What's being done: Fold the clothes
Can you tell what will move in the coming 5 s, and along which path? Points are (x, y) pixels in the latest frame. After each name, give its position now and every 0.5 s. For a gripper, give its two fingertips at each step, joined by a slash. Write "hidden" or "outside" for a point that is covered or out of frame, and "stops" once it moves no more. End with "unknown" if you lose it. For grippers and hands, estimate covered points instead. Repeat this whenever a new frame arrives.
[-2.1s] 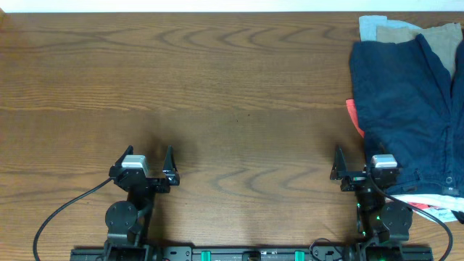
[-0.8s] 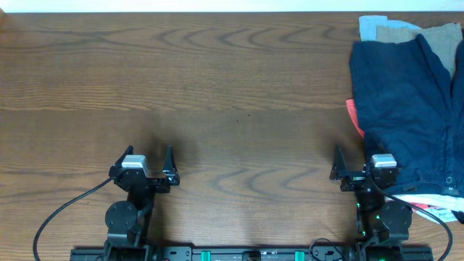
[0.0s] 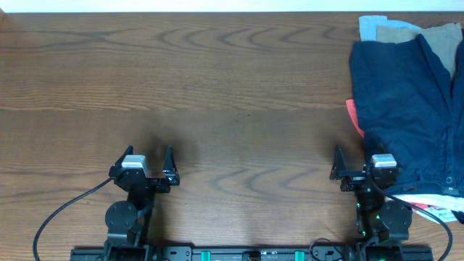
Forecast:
navy blue shorts: (420, 116) (420, 116) (420, 116) (420, 116) (420, 116) (420, 116) (419, 116) (399, 115) (344, 118) stops
robot's left gripper: (133, 147)/(170, 148) (134, 147)/(170, 148) (137, 153)/(173, 151) (134, 157)/(171, 153) (136, 158)/(173, 153) (136, 158)/(173, 153) (136, 158)/(173, 153) (137, 155)/(173, 150) (141, 151)/(177, 146) (173, 151)/(205, 147) (224, 164)/(254, 158)
robot's right gripper: (337, 146)/(378, 144) (337, 145)/(376, 144) (340, 145)/(379, 146) (339, 132)/(378, 131) (347, 109)/(381, 106) (354, 116)/(376, 114) (365, 116)/(365, 116) (318, 98)/(318, 98) (244, 114)/(265, 104) (301, 115)/(339, 111) (338, 127)/(377, 131)

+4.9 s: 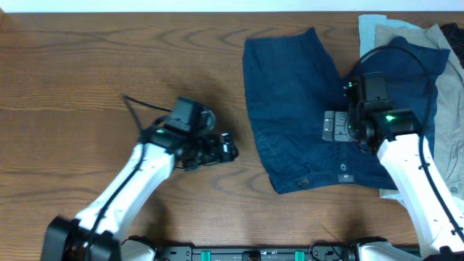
navy blue shorts: (344, 118) (344, 118) (298, 123) (257, 125) (238, 121) (218, 117) (204, 116) (200, 118) (200, 118) (205, 119) (205, 117)
robot's left gripper: (210, 159)/(240, 154) (263, 176)/(289, 174) (262, 188)/(262, 188) (148, 116)/(149, 115) (145, 164)/(174, 144) (189, 204)/(210, 189) (176, 196)/(176, 196) (169, 200)/(170, 199) (164, 205)/(174, 197) (172, 216)/(188, 199) (188, 218)/(203, 200)
robot's right gripper: (331, 126)/(370, 128) (342, 130)/(382, 135) (342, 132)/(382, 136) (334, 133)/(373, 137) (328, 133)/(365, 138) (323, 135)/(359, 140) (317, 139)/(350, 145) (299, 156)/(320, 162) (301, 155)/(311, 159) (317, 144)/(317, 144) (318, 144)/(318, 144)

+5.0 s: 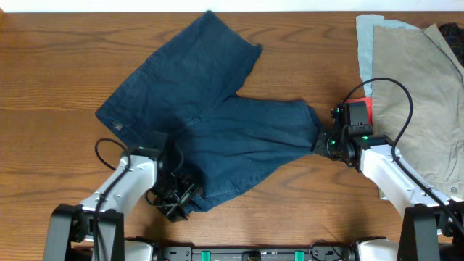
navy blue shorts: (205, 117) (205, 117) (206, 117) (224, 110) (248, 121) (254, 120) (250, 110) (245, 103) (235, 101) stops
robot's left gripper: (188, 218)/(203, 200) (186, 217)/(197, 203) (181, 206)/(183, 204) (188, 184)/(189, 183) (210, 201)/(211, 201) (189, 181)/(190, 181) (173, 150)/(174, 149) (158, 124)/(159, 123) (139, 128)/(160, 103) (151, 143)/(172, 119) (154, 149)/(176, 125)
robot's right gripper: (318, 144)/(318, 144) (319, 146)/(319, 146) (320, 148)/(320, 148) (340, 144)/(340, 144) (378, 153)/(378, 153) (376, 122)/(376, 122) (336, 76)/(336, 76) (305, 43)/(305, 43) (280, 57)/(311, 54) (291, 94)/(308, 93) (312, 114)/(324, 113)

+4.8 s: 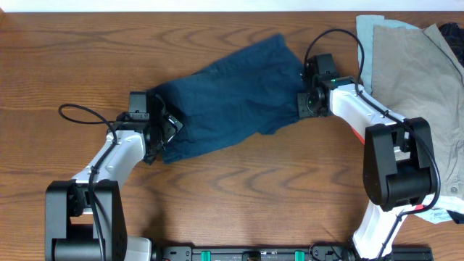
navy blue shorts: (229, 102) (235, 102) (241, 101) (232, 112) (220, 128) (223, 127) (223, 124) (224, 119) (230, 118) (235, 121) (236, 124)
robot's left gripper: (154, 149)/(175, 125) (155, 148)/(176, 125) (176, 129)/(179, 127) (176, 149)/(176, 149) (168, 130)/(168, 129) (170, 127)/(171, 126) (170, 123)/(171, 123) (174, 115)/(174, 115) (212, 106)/(212, 106) (246, 116)/(247, 116) (247, 120)/(256, 115)
robot's right gripper: (305, 110)/(315, 109) (314, 113)/(332, 112) (316, 109)/(335, 108) (284, 102)/(292, 100) (221, 157)/(226, 154) (227, 146)/(232, 143) (296, 111)/(302, 109) (295, 133)/(299, 132) (280, 143)/(283, 142) (274, 147)/(277, 146) (284, 152)/(309, 146)

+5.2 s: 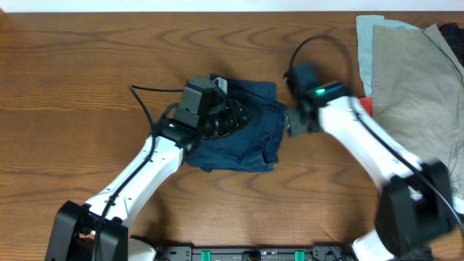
navy blue shorts: (236, 125) (236, 133) (236, 140) (235, 147) (234, 149) (232, 151) stops
robot's left gripper: (243, 117)/(252, 113) (197, 125)/(211, 121) (198, 161)/(205, 159) (197, 165)/(218, 159) (189, 113)/(215, 114) (195, 133)/(201, 134) (198, 154)/(199, 154) (187, 162)/(206, 157) (174, 139)/(205, 131) (182, 143)/(212, 140) (209, 145)/(211, 145)
robot's right gripper: (295, 121)/(321, 117) (258, 131)/(272, 125) (261, 158)/(271, 154) (285, 131)/(301, 125) (271, 145)/(293, 142) (273, 160)/(285, 159) (273, 135)/(273, 135) (282, 129)/(302, 128) (283, 126)/(306, 124) (283, 131)/(306, 129) (283, 131)/(306, 129)

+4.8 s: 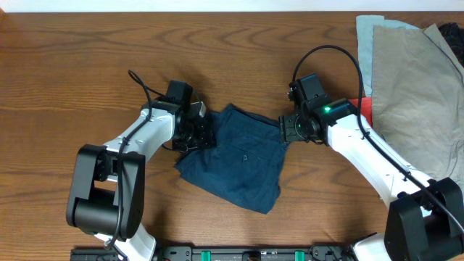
navy blue shorts: (236, 157) (223, 146) (122, 106) (111, 112) (99, 117) (86, 116) (81, 116) (75, 117) (71, 117) stops
robot's left gripper: (201, 146)/(216, 144) (193, 135)/(194, 135) (88, 120)/(88, 119) (68, 144)/(73, 112) (97, 101)/(118, 76) (151, 119)/(179, 109) (141, 115)/(170, 107) (131, 109)/(160, 100) (168, 144)/(199, 141) (156, 181)/(191, 175) (161, 163)/(199, 167)
robot's right gripper: (283, 131)/(306, 129) (287, 134)/(310, 132) (300, 134)/(324, 134) (300, 136)/(325, 135) (298, 136)/(326, 136) (297, 139)/(325, 138) (297, 139)/(325, 138) (296, 138)/(326, 138) (298, 134)/(331, 140) (309, 153)/(343, 161) (318, 150)/(354, 155)

